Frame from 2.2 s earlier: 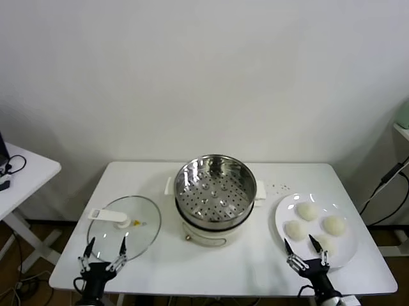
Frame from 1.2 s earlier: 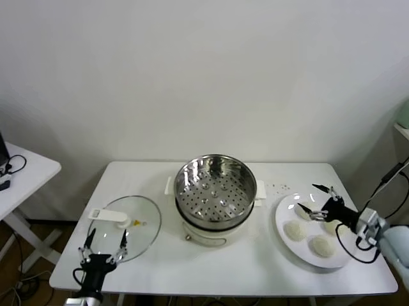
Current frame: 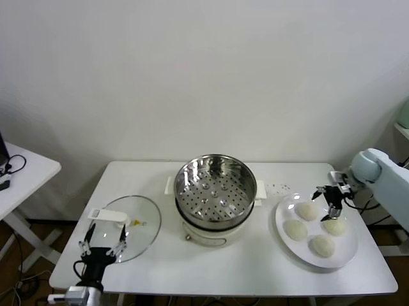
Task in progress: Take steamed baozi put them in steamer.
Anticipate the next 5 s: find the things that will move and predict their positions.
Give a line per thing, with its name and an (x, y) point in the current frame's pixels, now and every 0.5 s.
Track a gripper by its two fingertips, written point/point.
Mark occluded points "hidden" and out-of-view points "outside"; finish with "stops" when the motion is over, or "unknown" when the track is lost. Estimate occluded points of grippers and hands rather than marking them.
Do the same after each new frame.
white steamed bun: (307, 211) (307, 211) (307, 211) (307, 210) (307, 203) (297, 178) (267, 156) (230, 159) (215, 175) stops
robot's right gripper: (309, 200)/(317, 221) (304, 200)/(312, 220) (303, 201)/(312, 221) (302, 204)/(309, 220) (303, 198)/(310, 213) (288, 163)/(298, 178) (249, 149)/(264, 160) (216, 162)/(234, 168) (205, 176)/(223, 178) (206, 176)/(223, 178) (205, 178)/(226, 180)

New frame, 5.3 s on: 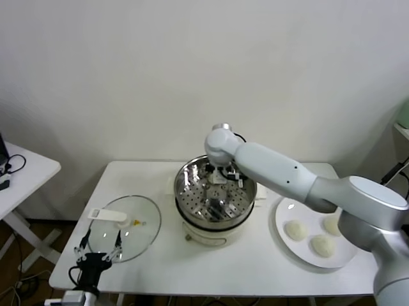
white steamed bun: (296, 230) (296, 230) (296, 230) (296, 230) (296, 230) (296, 230) (296, 229) (296, 226) (285, 199) (263, 162) (238, 168)
robot's left gripper: (89, 232)/(118, 231) (88, 231)/(117, 230) (88, 229)/(117, 228) (88, 230)/(118, 229) (88, 233)/(117, 231) (87, 233)/(116, 232) (87, 233)/(117, 232) (88, 233)/(117, 231) (89, 229)/(118, 228) (93, 225)/(122, 225) (92, 227)/(121, 227)
robot's right gripper: (206, 178)/(228, 180) (221, 160)/(245, 168) (260, 158)/(273, 180) (285, 196)/(295, 218) (292, 213)/(300, 236) (288, 219)/(296, 241) (289, 222)/(296, 240) (290, 221)/(295, 236) (280, 184)/(283, 198) (257, 150)/(261, 165) (218, 165)/(222, 179)

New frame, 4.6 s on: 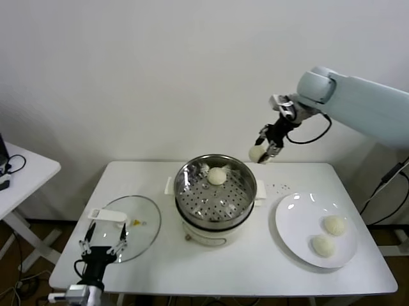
white steamed bun: (259, 154) (233, 171) (206, 188) (198, 194) stops
robot's left gripper: (93, 225)/(123, 225) (92, 228)/(121, 227) (93, 229)/(122, 228) (93, 231)/(122, 230) (93, 231)/(122, 230) (93, 231)/(122, 230) (92, 231)/(121, 230) (95, 229)/(124, 229) (97, 231)/(126, 231) (95, 233)/(125, 233) (96, 234)/(126, 234)
robot's right gripper: (250, 150)/(254, 165) (212, 171)/(217, 185) (195, 188)/(199, 202) (192, 191)/(196, 204) (192, 190)/(197, 204) (193, 185)/(201, 205) (218, 171)/(231, 192) (273, 184)/(287, 208) (308, 213)/(323, 237) (318, 231)/(334, 255) (315, 235)/(330, 259)

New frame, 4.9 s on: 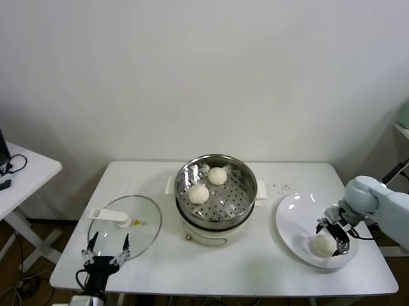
white steamed bun: (323, 245) (323, 245) (319, 237) (297, 216) (263, 188) (236, 181) (225, 199) (221, 208) stops
robot's right gripper: (316, 234)/(331, 258) (315, 236)/(329, 259) (314, 236)/(325, 253) (298, 193)/(310, 208) (262, 155)/(276, 168) (224, 181)/(242, 189) (213, 201)/(231, 203) (212, 211)/(230, 210) (212, 214)/(231, 212) (208, 210)/(233, 207) (214, 185)/(240, 188)

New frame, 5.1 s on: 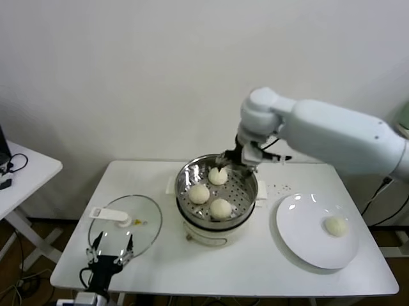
white steamed bun: (335, 225) (335, 225) (335, 225) (335, 225) (335, 225) (336, 225) (337, 225) (326, 206) (294, 175) (258, 164) (243, 179)
robot's left gripper: (101, 234)/(129, 236) (105, 230)/(133, 232) (107, 228)/(135, 230) (102, 232)/(131, 233) (103, 232)/(132, 234) (103, 231)/(132, 233) (103, 231)/(131, 233) (102, 231)/(131, 233) (107, 225)/(136, 228) (112, 224)/(141, 227) (110, 223)/(139, 226)
robot's right gripper: (218, 175)/(245, 181) (273, 154)/(290, 176) (318, 185)/(327, 209) (334, 205)/(344, 229) (332, 213)/(342, 236) (330, 216)/(340, 238) (331, 217)/(339, 237) (328, 207)/(334, 225) (292, 161)/(296, 179) (254, 154)/(258, 172) (241, 174)/(245, 192)

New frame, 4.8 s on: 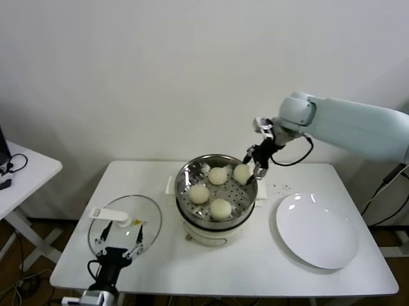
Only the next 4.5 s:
white steamed bun: (243, 174) (242, 187) stops
robot's left gripper: (110, 223)/(140, 227) (110, 223)/(139, 226) (110, 223)/(139, 226) (110, 223)/(139, 226) (110, 223)/(139, 226) (108, 220)/(138, 222) (111, 218)/(140, 221) (115, 217)/(145, 219) (114, 215)/(143, 217) (110, 215)/(140, 216)
robot's right gripper: (243, 166)/(247, 185) (240, 181)/(244, 198) (240, 181)/(244, 199) (239, 182)/(243, 201) (237, 177)/(242, 197) (244, 163)/(249, 185) (272, 163)/(274, 188) (282, 161)/(274, 184) (284, 155)/(265, 171) (316, 180)/(292, 186)

